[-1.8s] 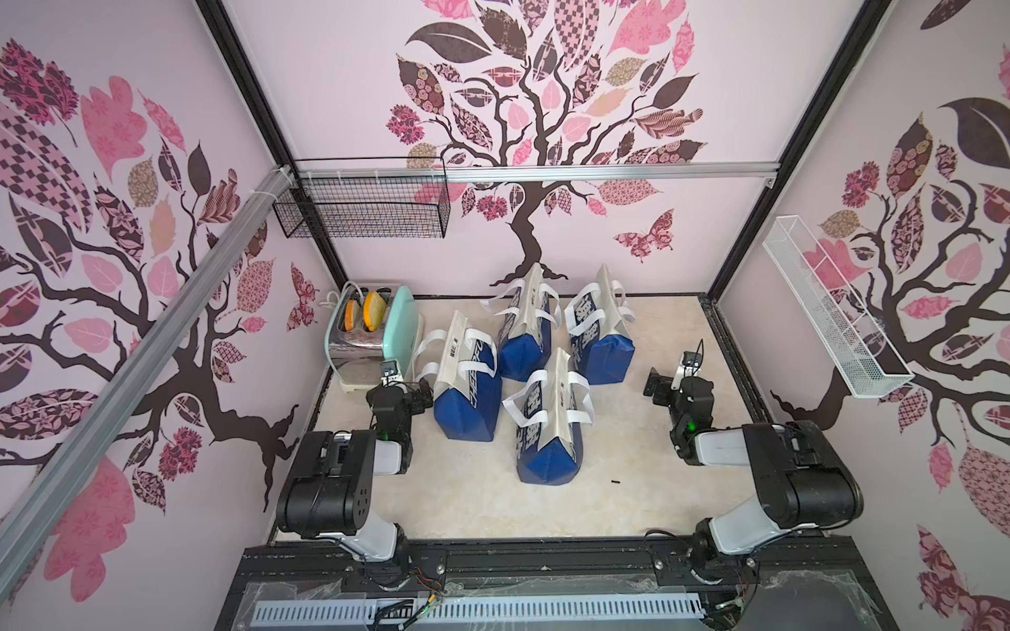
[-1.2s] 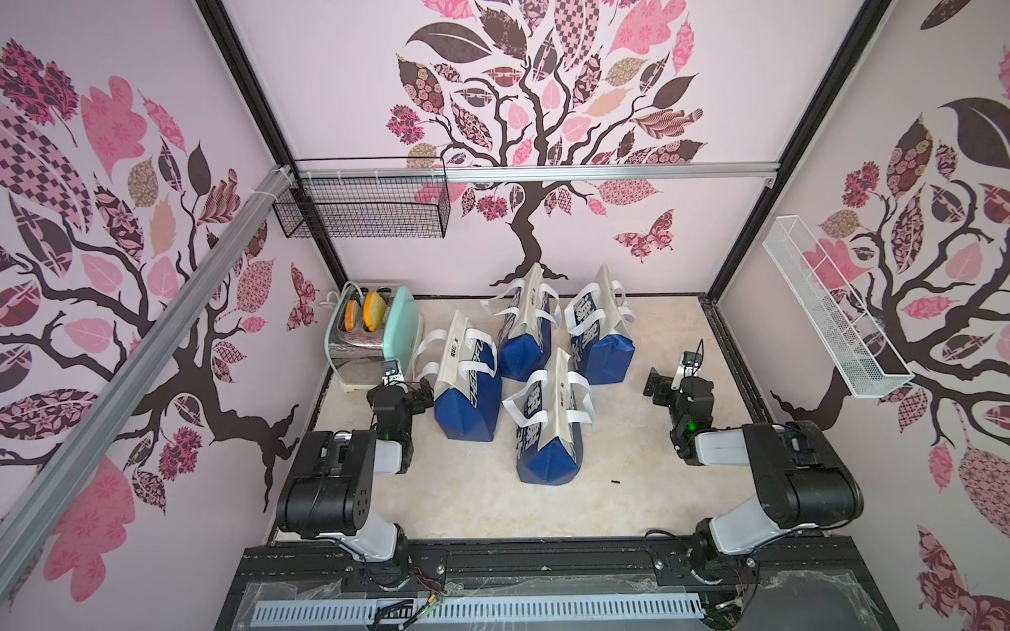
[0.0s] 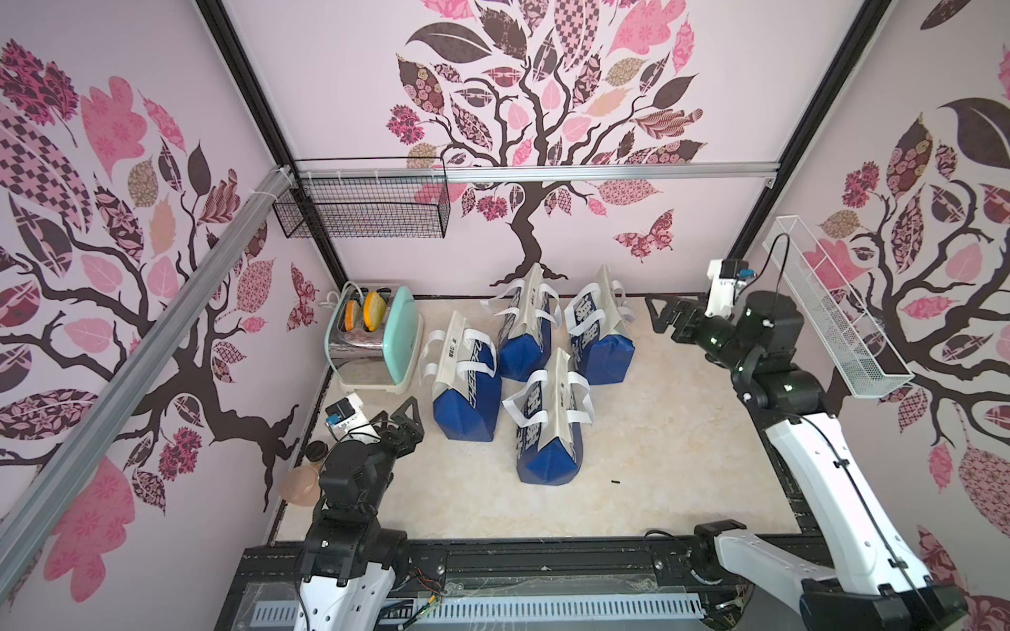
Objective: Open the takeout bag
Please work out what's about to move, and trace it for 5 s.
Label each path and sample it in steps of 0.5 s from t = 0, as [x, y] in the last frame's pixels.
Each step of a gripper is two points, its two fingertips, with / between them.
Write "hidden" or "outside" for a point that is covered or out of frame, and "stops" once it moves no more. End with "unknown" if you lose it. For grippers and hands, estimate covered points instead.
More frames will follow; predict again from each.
robot's left gripper: [387, 411]/[415, 399] [472, 431]/[499, 435] [441, 411]/[468, 408] [448, 408]/[475, 406] [463, 396]/[475, 395] [473, 388]/[473, 388] [476, 385]/[476, 385] [474, 388]/[474, 388] stops
robot's right gripper: [648, 298]/[683, 302] [559, 286]/[590, 266] [521, 300]/[549, 272] [506, 329]/[529, 295] [490, 351]/[507, 313] [477, 363]/[492, 326] [469, 376]/[481, 340] [464, 376]/[473, 347] [455, 377]/[462, 353] [453, 364]/[458, 350] [449, 364]/[452, 354]

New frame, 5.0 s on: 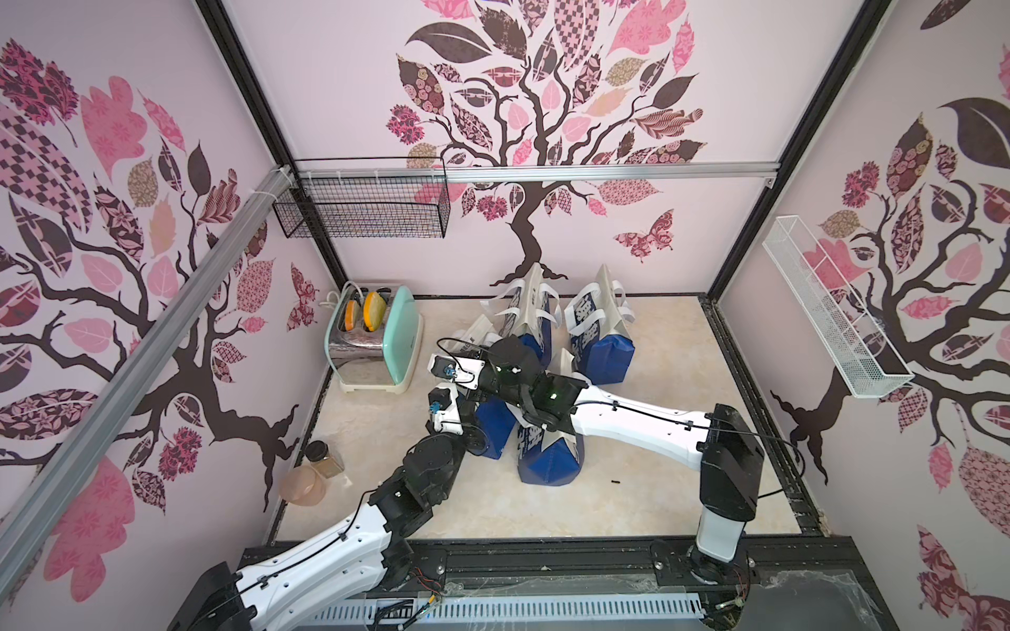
robot's left gripper: [475, 395]/[475, 395] [466, 396]/[466, 396] [450, 403]/[450, 403] [443, 407]/[443, 407] [440, 408]/[440, 408] [441, 408]/[441, 408] [441, 408]/[441, 408] [441, 407]/[441, 407] [439, 409]/[439, 409] stops
robot's right gripper: [449, 364]/[452, 354] [455, 350]/[456, 349] [457, 346]/[458, 345] [458, 343]/[458, 342] [466, 346]/[470, 329] [474, 360]/[481, 339] [465, 362]/[472, 342] [458, 374]/[462, 357] [453, 359]/[457, 347] [450, 355]/[453, 347] [450, 345]/[450, 344]

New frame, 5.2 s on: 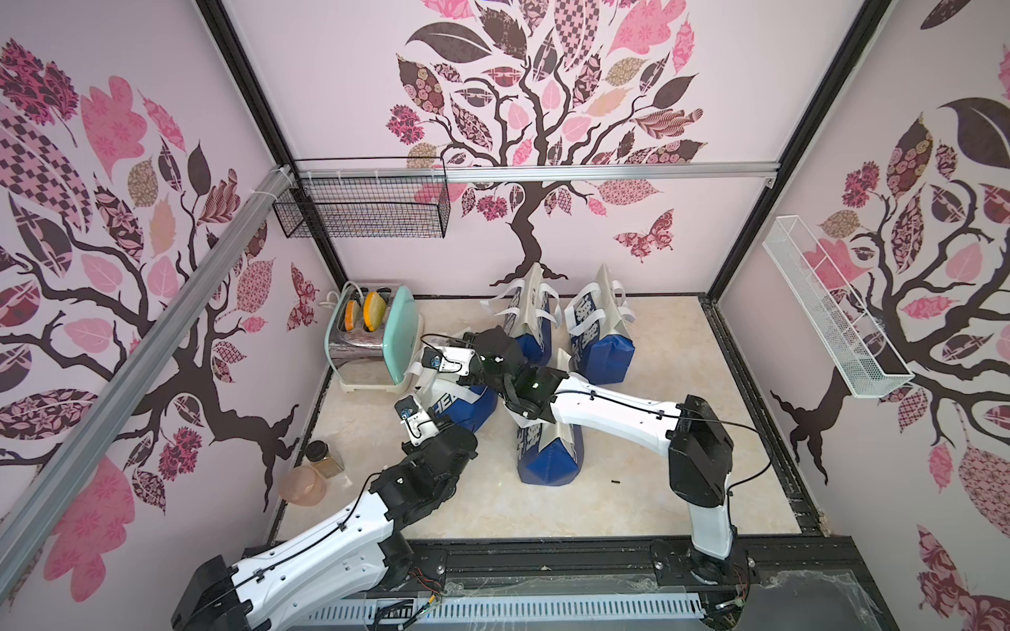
blue and white takeout bag: [462, 398] [466, 393] [464, 391] [463, 394] [466, 393] [465, 393] [461, 393] [461, 384] [462, 373] [458, 361] [438, 348]
robot's left gripper: [432, 413]/[433, 412] [433, 414]/[434, 414] [430, 417]/[430, 417] [429, 417]/[429, 417] [431, 415]/[431, 415] [429, 415]/[430, 415] [430, 414]/[430, 414] [435, 409]/[435, 409] [430, 413]/[431, 413] [428, 392]/[428, 392] [423, 373]/[423, 373]
robot's right gripper: [453, 339]/[453, 339] [449, 337]/[449, 336] [465, 345]/[472, 316] [460, 371]/[467, 347] [450, 361]/[457, 343] [451, 366]/[456, 352] [453, 345]/[454, 345] [456, 336]/[456, 336] [457, 325]/[462, 295] [515, 301]/[543, 280] [571, 323]/[602, 306]

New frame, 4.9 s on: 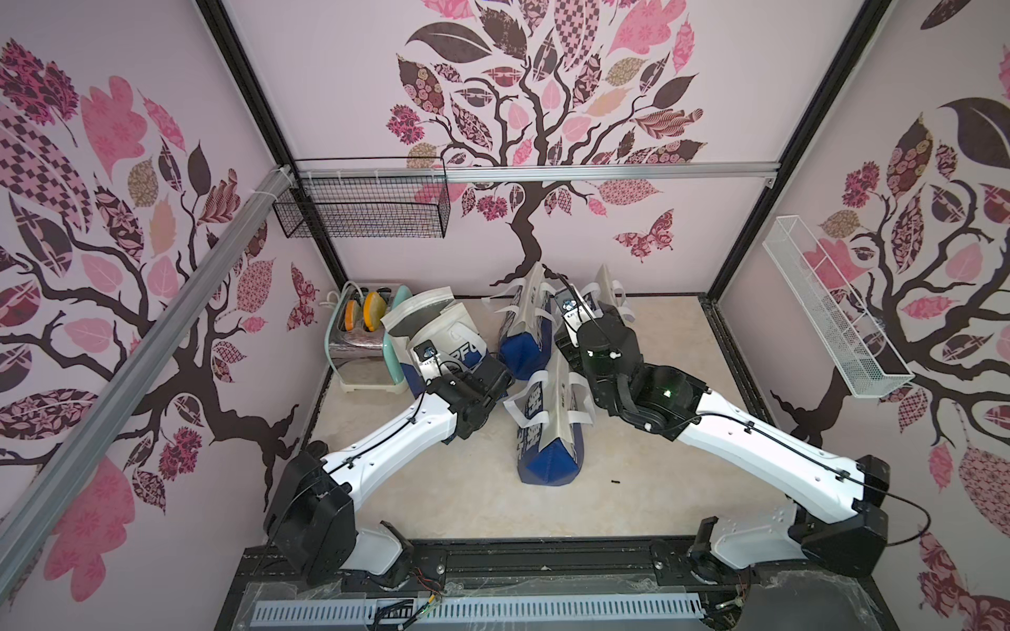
robot's left gripper: [421, 378]/[422, 378] [427, 353]/[427, 353] [438, 361]/[438, 361] [424, 387]/[452, 369] [425, 412]/[460, 397] [490, 457]/[509, 474] [509, 454]/[529, 467] [469, 397]/[495, 402] [506, 349]/[531, 351] [523, 340]/[543, 341] [534, 327]/[541, 327]
robot's right gripper: [566, 320]/[597, 304] [572, 333]/[602, 316] [579, 346]/[610, 328] [572, 358]/[601, 338] [567, 356]/[599, 337] [577, 342]/[612, 327] [592, 357]/[627, 342] [572, 336]/[605, 318] [565, 330]/[596, 312] [564, 317]/[593, 299] [562, 312]/[587, 293]

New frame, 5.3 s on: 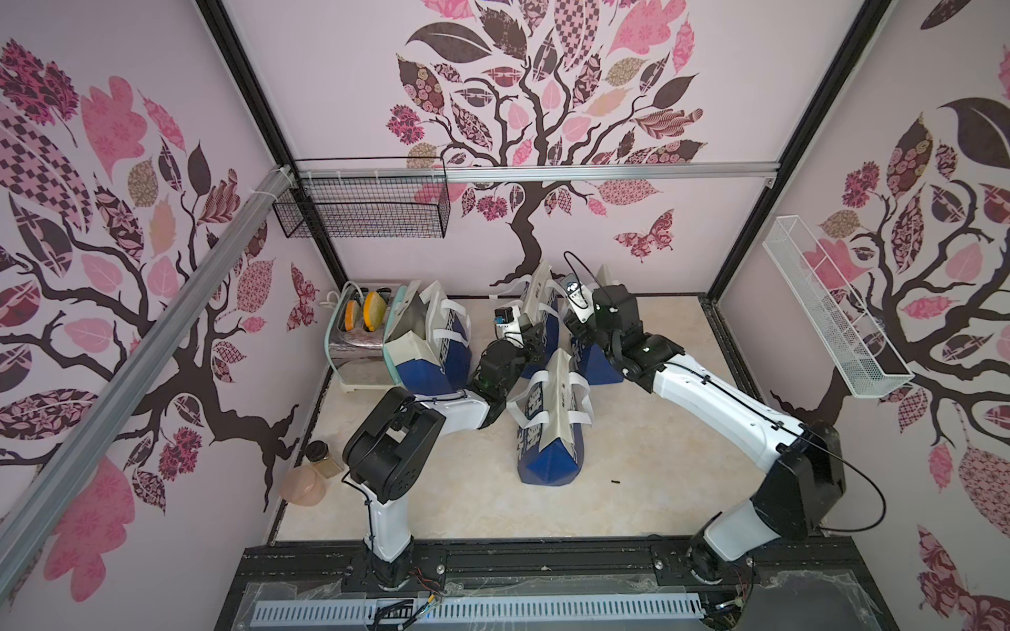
robot's right gripper: [570, 311]/[594, 292] [554, 310]/[572, 292] [542, 322]/[556, 303] [529, 330]/[543, 310] [532, 326]/[542, 311] [531, 322]/[541, 310] [528, 318]/[528, 317] [537, 307]/[538, 307] [537, 297]/[537, 296] [546, 320]/[561, 301] [546, 337]/[559, 318]

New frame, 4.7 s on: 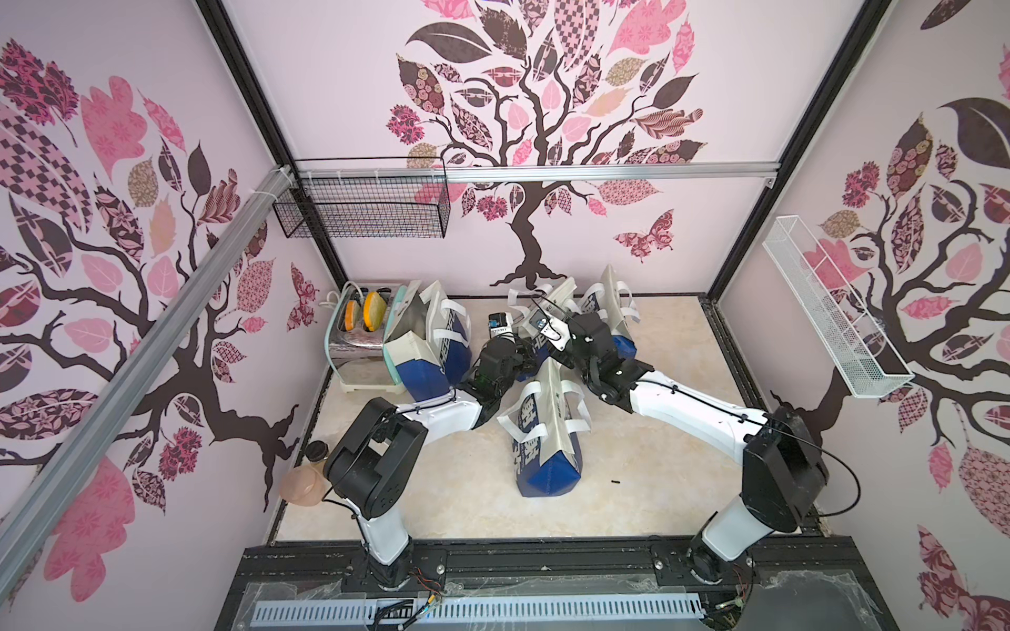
robot's right gripper: [553, 333]/[567, 314] [541, 326]/[555, 308] [533, 320]/[546, 304] [528, 316]/[541, 299] [524, 310]/[537, 293] [529, 304]/[542, 288] [529, 302]/[539, 290] [534, 300]/[534, 300] [549, 299]/[549, 298] [551, 302]/[564, 277] [559, 314]/[575, 298]

